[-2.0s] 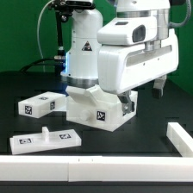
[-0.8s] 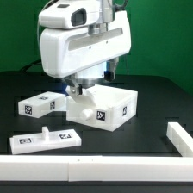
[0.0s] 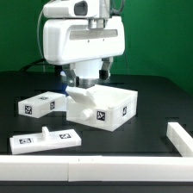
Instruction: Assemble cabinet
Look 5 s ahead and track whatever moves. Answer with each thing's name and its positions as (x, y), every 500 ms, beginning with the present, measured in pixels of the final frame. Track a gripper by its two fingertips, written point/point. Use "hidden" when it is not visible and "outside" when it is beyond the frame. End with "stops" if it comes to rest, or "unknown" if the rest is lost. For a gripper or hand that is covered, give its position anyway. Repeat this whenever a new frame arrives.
white cabinet door with handle: (86, 98) (86, 98) (86, 98) (86, 98) (86, 98) (84, 100) (84, 100) (83, 101) (78, 103) (61, 96) (41, 99)
gripper: (76, 85)/(101, 79) (76, 86)/(101, 79) (79, 85)/(105, 81) (102, 77)/(125, 83) (98, 80)/(120, 86) (72, 92)/(95, 95) (70, 92)/(93, 96) (73, 93)/(88, 96) (80, 94)/(82, 94) (68, 87)/(70, 87) (33, 90)/(36, 90)

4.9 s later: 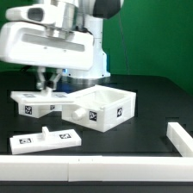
white cabinet body: (99, 108) (99, 108) (99, 108) (99, 108) (99, 108) (99, 108) (99, 108) (99, 108) (99, 108) (99, 108) (92, 109)
white cabinet door with handle: (43, 98) (32, 103) (31, 115) (31, 122) stops
gripper: (41, 89)/(43, 89) (31, 94)/(34, 94) (31, 108)/(34, 108) (28, 105)/(43, 104) (49, 87)/(80, 86) (69, 87)/(99, 85) (84, 84)/(112, 82) (107, 86)/(129, 81) (112, 95)/(132, 90) (110, 99)/(130, 95) (115, 98)/(125, 96)

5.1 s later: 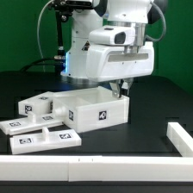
white cabinet body: (90, 109) (93, 113) (96, 114) (97, 115) (97, 115) (97, 115) (97, 115) (103, 111) (111, 108) (119, 108) (123, 111)
white cabinet door with handle: (31, 123) (27, 125) stops
gripper: (118, 97)/(123, 96) (127, 96)/(129, 95) (140, 93)/(140, 93) (140, 92)/(141, 92) (129, 95)/(148, 93) (114, 108)/(142, 104) (117, 111)/(142, 108) (129, 109)/(136, 109) (135, 108)/(138, 108) (129, 109)/(132, 110) (120, 113)/(122, 114)

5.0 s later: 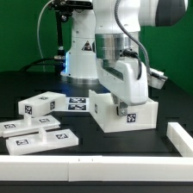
white cabinet body: (123, 111) (136, 122) (143, 129) (144, 129) (152, 137) (154, 141) stops
gripper: (120, 113)/(122, 114) (124, 121)/(123, 122) (129, 125)/(128, 126) (132, 131)/(132, 132) (141, 142)/(143, 144) (145, 149)/(146, 151) (143, 147)/(147, 153) (118, 106)/(139, 110) (93, 106)/(131, 109) (68, 108)/(118, 109) (35, 119)/(84, 116)

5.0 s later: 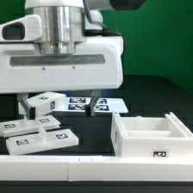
white cabinet door with handle: (42, 142) (42, 142) (42, 142) (42, 142) (38, 142) (44, 126) (60, 112) (87, 103) (109, 96) (125, 93) (139, 90)
gripper: (35, 119)/(84, 116) (31, 124)/(77, 121) (13, 134)/(58, 128) (18, 136)/(56, 132) (35, 134)/(39, 134) (37, 124)/(41, 124) (54, 105)/(57, 105) (69, 92)/(71, 92) (95, 91)/(96, 92) (123, 84)/(123, 85) (133, 80)/(133, 81)

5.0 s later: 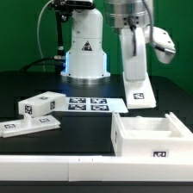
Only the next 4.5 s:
white cabinet door with handle: (139, 90) (145, 93) (142, 86) (139, 79) (137, 76) (153, 83) (157, 87) (153, 95) (145, 99) (150, 98)
gripper: (133, 80)/(133, 81) (144, 83)/(144, 85) (146, 72)/(147, 74) (142, 72)/(142, 74) (139, 69)/(139, 71) (153, 73)/(153, 74) (153, 79)/(154, 80) (150, 86)/(151, 87) (142, 89)/(143, 90) (147, 89)/(148, 89)

